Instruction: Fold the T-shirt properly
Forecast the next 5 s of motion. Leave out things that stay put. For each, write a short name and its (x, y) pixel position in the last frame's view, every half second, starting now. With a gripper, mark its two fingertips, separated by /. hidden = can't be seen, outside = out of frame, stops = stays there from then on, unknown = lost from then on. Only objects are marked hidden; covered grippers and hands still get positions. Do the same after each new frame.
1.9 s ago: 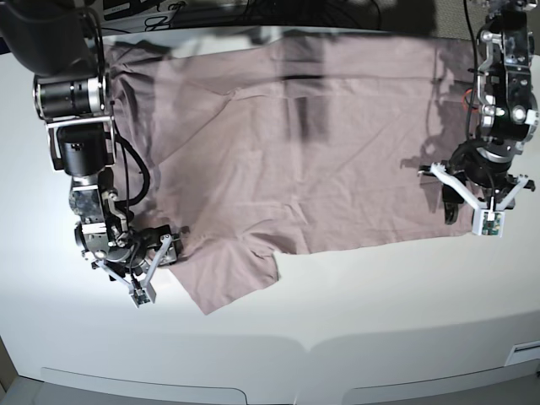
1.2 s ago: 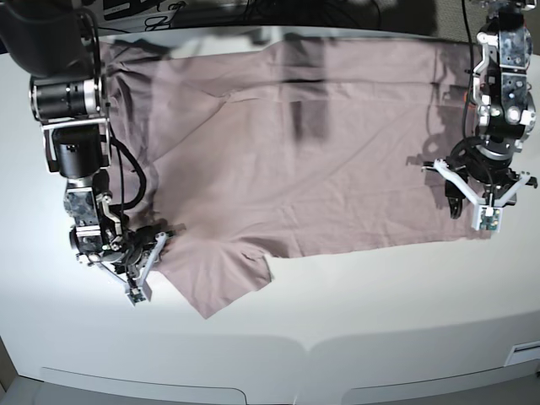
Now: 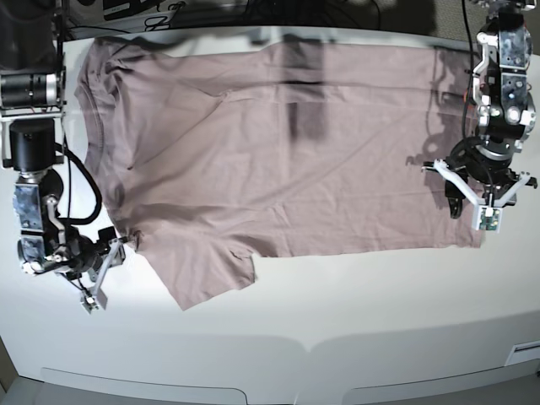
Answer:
robot's left gripper: (475, 217)/(453, 213) (472, 217)/(450, 214) (472, 217)/(450, 213) (472, 217)/(450, 213) (472, 217)/(450, 213) (472, 227)/(452, 223) (465, 251)/(449, 250) (499, 243)/(484, 244) (472, 237)/(456, 239) (463, 234)/(463, 234) (464, 237)/(463, 237)
robot's right gripper: (124, 257)/(105, 264) (123, 263)/(106, 266) (138, 253)/(121, 257) (153, 239)/(136, 243) (148, 240)/(146, 240) (149, 240)/(148, 240) (151, 239)/(150, 239) (151, 238)/(149, 239) (151, 238)/(150, 239) (151, 239)/(149, 239) (130, 241)/(129, 241)

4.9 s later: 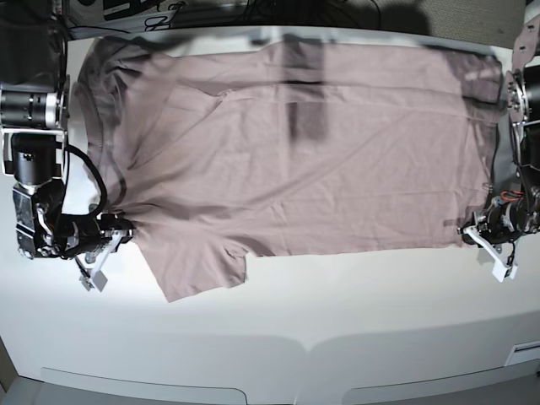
dusty pink T-shirt: (278, 155) (282, 162) (284, 166) (287, 170) (288, 164) (290, 153) (295, 141) (297, 134) (298, 127) (294, 118) (292, 115)
robot's left gripper: (464, 236)/(463, 236) (463, 257)/(463, 257) (475, 262)/(474, 262) (493, 269)/(492, 269) (494, 264)/(493, 264) (514, 225)/(513, 225) (522, 194)/(521, 194) (533, 179)/(532, 179) (532, 175)/(531, 175) (530, 151)/(529, 151) (525, 123)/(524, 122)
robot's right gripper: (132, 237)/(131, 237) (135, 249)/(133, 249) (123, 261)/(122, 261) (125, 285)/(124, 285) (137, 266)/(135, 266) (126, 246)/(124, 247) (131, 198)/(129, 199) (114, 197)/(112, 197) (125, 178)/(123, 179) (95, 154)/(93, 155) (111, 124)/(109, 125)

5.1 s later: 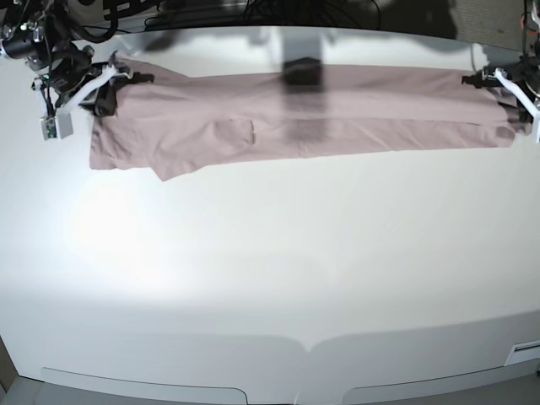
dusty pink T-shirt: (292, 115) (289, 115) (289, 115) (289, 115) (289, 117) (291, 129) (291, 153) (292, 167) stops
robot's left gripper: (524, 117)/(523, 117) (533, 101)/(510, 97) (530, 128)/(505, 124) (504, 125)/(482, 126) (490, 111)/(468, 111) (454, 136)/(432, 134) (456, 161)/(434, 159) (482, 192)/(458, 187) (508, 219)/(483, 211) (516, 211)/(480, 199) (526, 211)/(490, 207)
robot's right gripper: (113, 115)/(111, 115) (124, 100)/(108, 103) (120, 141)/(104, 144) (181, 148)/(165, 155) (188, 120)/(171, 128) (194, 140)/(179, 146) (180, 185)/(164, 190) (170, 219)/(153, 226) (156, 257)/(136, 264) (156, 257)/(136, 264) (162, 255)/(143, 262)

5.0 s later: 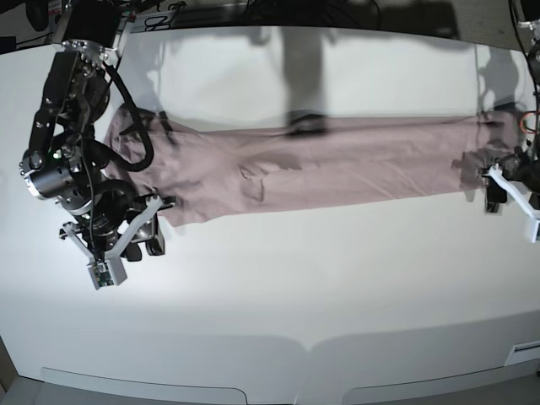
dusty pink T-shirt: (292, 165) (292, 165) (292, 165) (292, 165) (292, 165) (292, 165) (294, 166) (290, 170) (277, 173) (265, 172) (256, 171)
robot's left gripper: (526, 211)/(490, 207) (534, 157)/(513, 165) (503, 142)/(488, 151) (496, 146)/(481, 154) (498, 153)/(485, 162) (500, 152)/(492, 158) (497, 166)/(496, 167) (476, 183)/(475, 184) (472, 210)/(470, 210) (438, 192)/(436, 192) (361, 192)/(358, 192)

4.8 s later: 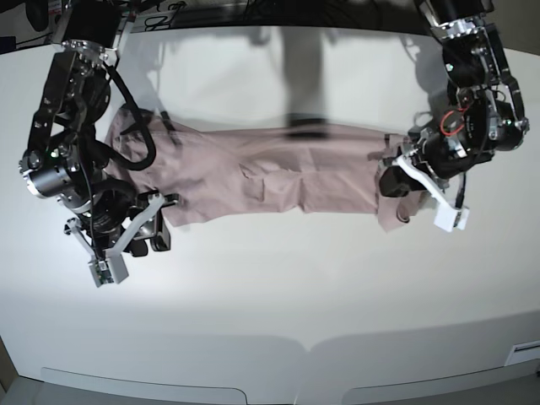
dusty pink T-shirt: (257, 171) (253, 171) (249, 171) (246, 171) (246, 171) (246, 171) (246, 171) (246, 171) (247, 172) (250, 175) (256, 183)
robot's left gripper: (385, 189)/(383, 189) (338, 193)/(335, 192) (314, 194)/(312, 194) (296, 202)/(279, 197) (357, 218)/(337, 211) (382, 294)/(354, 285) (382, 294)/(354, 284) (364, 242)/(338, 233) (357, 223)/(332, 213) (346, 197)/(322, 188) (304, 165)/(285, 153)
robot's right gripper: (169, 250)/(150, 258) (169, 250)/(150, 258) (170, 250)/(151, 257) (169, 248)/(151, 255) (82, 228)/(65, 228) (87, 183)/(55, 182) (124, 174)/(101, 169) (138, 173)/(119, 169) (133, 177)/(122, 175) (128, 183)/(126, 183) (128, 187)/(127, 187)

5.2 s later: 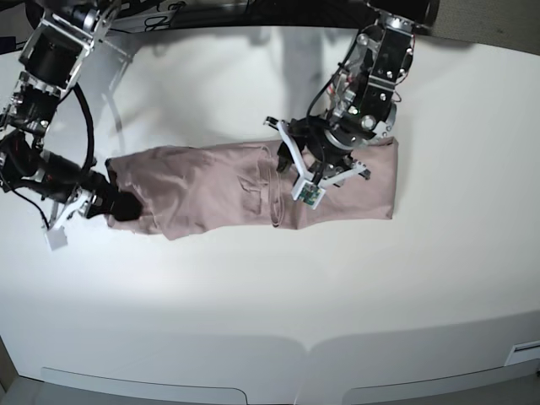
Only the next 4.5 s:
dusty pink T-shirt: (258, 186) (274, 189) (299, 192) (324, 188) (334, 185) (343, 181) (341, 182) (342, 180) (343, 178) (344, 176)
robot's left gripper: (300, 167)/(282, 156) (312, 197)/(290, 184) (401, 224)/(376, 213) (435, 228)/(410, 219) (523, 249)/(499, 245) (523, 248)/(498, 244) stops
robot's right gripper: (129, 223)/(128, 223) (191, 238)/(189, 239) (279, 266)/(277, 267) (357, 245)/(355, 247) (370, 204)/(368, 206) (388, 173)/(386, 175) (400, 166)/(391, 179) (421, 154)/(413, 168) (429, 160)/(421, 176) (376, 202)/(366, 214)

